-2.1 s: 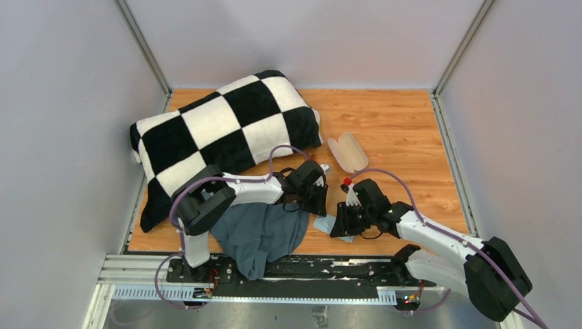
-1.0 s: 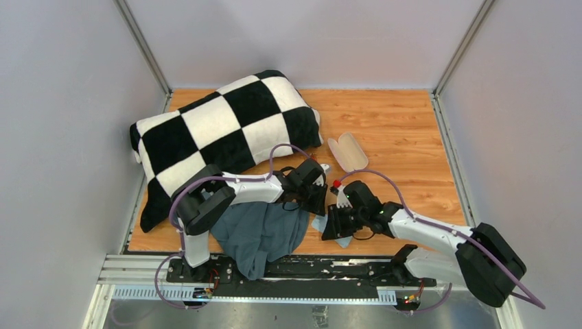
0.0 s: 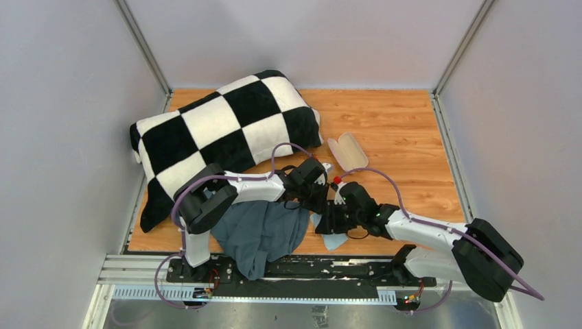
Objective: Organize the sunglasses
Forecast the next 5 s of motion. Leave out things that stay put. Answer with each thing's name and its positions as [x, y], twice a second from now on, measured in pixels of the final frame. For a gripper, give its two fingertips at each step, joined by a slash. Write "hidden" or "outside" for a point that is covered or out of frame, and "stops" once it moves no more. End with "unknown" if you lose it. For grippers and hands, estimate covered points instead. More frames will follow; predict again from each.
pink glasses case: [348, 153] [348, 153] [348, 153] [348, 153] [348, 153] [348, 153] [348, 153] [348, 153] [353, 162] [359, 172] [357, 179]
robot's left gripper: [322, 212]/[326, 213] [319, 206]/[323, 207] [316, 200]/[321, 202] [314, 202]/[319, 204] [314, 203]/[319, 205] [313, 203]/[318, 205] [309, 205]/[315, 207] stops
robot's right gripper: [315, 232]/[322, 231] [316, 228]/[322, 226] [342, 234]/[348, 234] [343, 234]/[347, 233] [344, 237]/[344, 237] [350, 227]/[357, 227] [362, 201]/[371, 204] [359, 164]/[371, 168] [362, 168]/[374, 173] [361, 189]/[371, 193] [354, 192]/[366, 196]

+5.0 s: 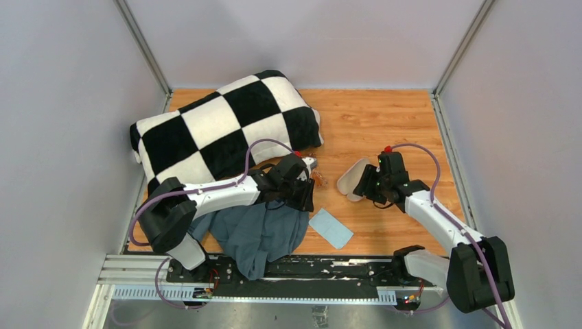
pink glasses case: [356, 180] [356, 184] [350, 185] [346, 183] [340, 181] [341, 181] [343, 180] stops
robot's right gripper: [354, 192]/[366, 196] [357, 203]/[360, 205] [359, 207]/[360, 208] [346, 202]/[349, 205] [351, 183]/[362, 188] [338, 165]/[349, 166] [346, 175]/[357, 176] [348, 190]/[358, 191] [344, 183]/[355, 185] [346, 210]/[357, 213] [353, 228]/[363, 232]

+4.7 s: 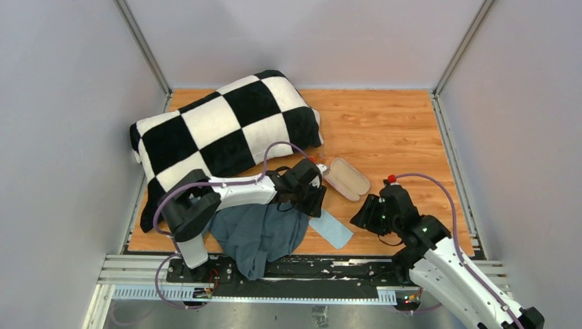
light blue cleaning cloth: [331, 228] [332, 229] [332, 231] [333, 232] [334, 231] [335, 231] [341, 211] [348, 184] [343, 180] [339, 182] [336, 188]
robot's left gripper: [311, 211]/[320, 215] [316, 212]/[324, 217] [319, 217]/[324, 219] [320, 221]/[323, 222] [323, 223]/[323, 223] [325, 224]/[325, 224] [334, 210]/[334, 210] [343, 173]/[343, 173] [339, 167]/[339, 167] [332, 172]/[332, 172] [324, 186]/[324, 186]
robot's right gripper: [351, 221]/[361, 224] [353, 229]/[363, 234] [352, 233]/[361, 239] [345, 238]/[350, 242] [348, 237]/[348, 238] [350, 235]/[350, 235] [352, 221]/[352, 221] [354, 196]/[354, 196] [353, 189]/[353, 189] [351, 190]/[351, 190] [349, 195]/[349, 195]

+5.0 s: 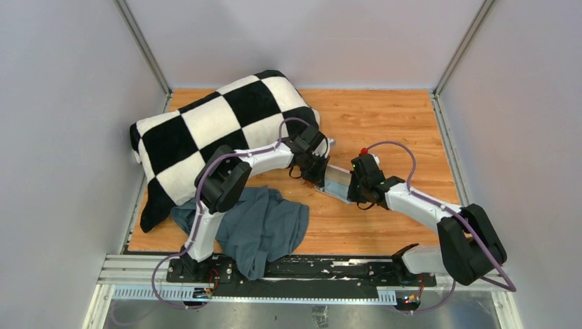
robot's left gripper: [323, 186]/[323, 186] [321, 188]/[321, 188] [321, 186]/[321, 186] [320, 185]/[320, 185] [316, 182]/[322, 184] [315, 175]/[322, 178] [326, 176]/[329, 177] [324, 183]/[327, 184] [321, 186]/[323, 187] [319, 190]/[322, 191] [320, 191]/[323, 193]
robot's right gripper: [349, 196]/[349, 196] [349, 196]/[349, 196] [349, 190]/[349, 190] [348, 193]/[348, 193] [349, 196]/[352, 196] [352, 193]/[356, 193] [352, 194]/[356, 194] [352, 195]/[356, 195] [351, 192]/[361, 193] [351, 201]/[359, 205] [350, 200]/[354, 202]

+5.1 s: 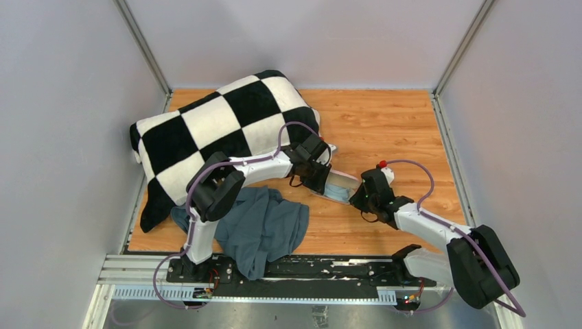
light blue cleaning cloth: [336, 193] [333, 194] [344, 198] [346, 199] [346, 199] [346, 200] [346, 197] [343, 192] [342, 189] [342, 189] [337, 181]
pink glasses case: [338, 187] [335, 188] [345, 192] [348, 194] [348, 194] [348, 195] [350, 193] [350, 188] [350, 188] [350, 188] [345, 180]
robot's left gripper: [320, 191]/[324, 193] [323, 185]/[327, 188] [323, 186]/[328, 188] [334, 198]/[336, 198] [332, 199]/[333, 200] [328, 199]/[331, 201] [330, 193]/[332, 195] [323, 183]/[327, 185] [309, 171]/[315, 172] [303, 162]/[309, 164] [301, 164]/[308, 166]
robot's right gripper: [351, 199]/[353, 200] [355, 199]/[355, 199] [364, 205]/[365, 205] [366, 206]/[366, 206] [366, 207]/[367, 207] [367, 207]/[368, 208] [367, 204]/[372, 207] [369, 198]/[376, 202] [365, 196]/[378, 202] [364, 194]/[372, 196] [359, 183]/[361, 183]

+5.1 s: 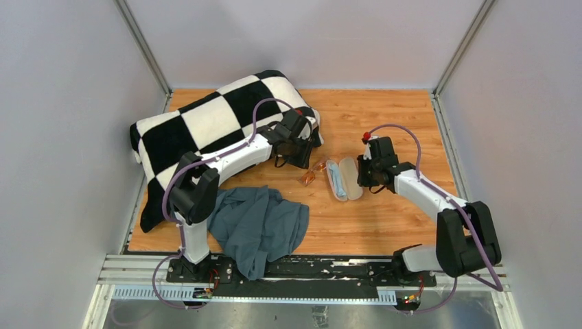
orange translucent sunglasses: [316, 171] [316, 171] [316, 171] [316, 170] [314, 165] [317, 157] [324, 151] stops
robot's left gripper: [301, 164]/[308, 167] [303, 161]/[314, 166] [309, 159]/[318, 167] [312, 168]/[316, 171] [312, 169]/[313, 170] [319, 158]/[320, 159] [324, 156]/[324, 156] [325, 141]/[325, 141] [325, 143]/[326, 143] stops
robot's right gripper: [358, 181]/[361, 181] [355, 172]/[367, 172] [363, 178]/[377, 179] [364, 181]/[378, 181] [363, 181]/[377, 182] [350, 176]/[363, 176] [345, 172]/[352, 174] [348, 163]/[351, 165] [331, 157]/[333, 159] [331, 147]/[333, 149] [334, 141]/[335, 142]

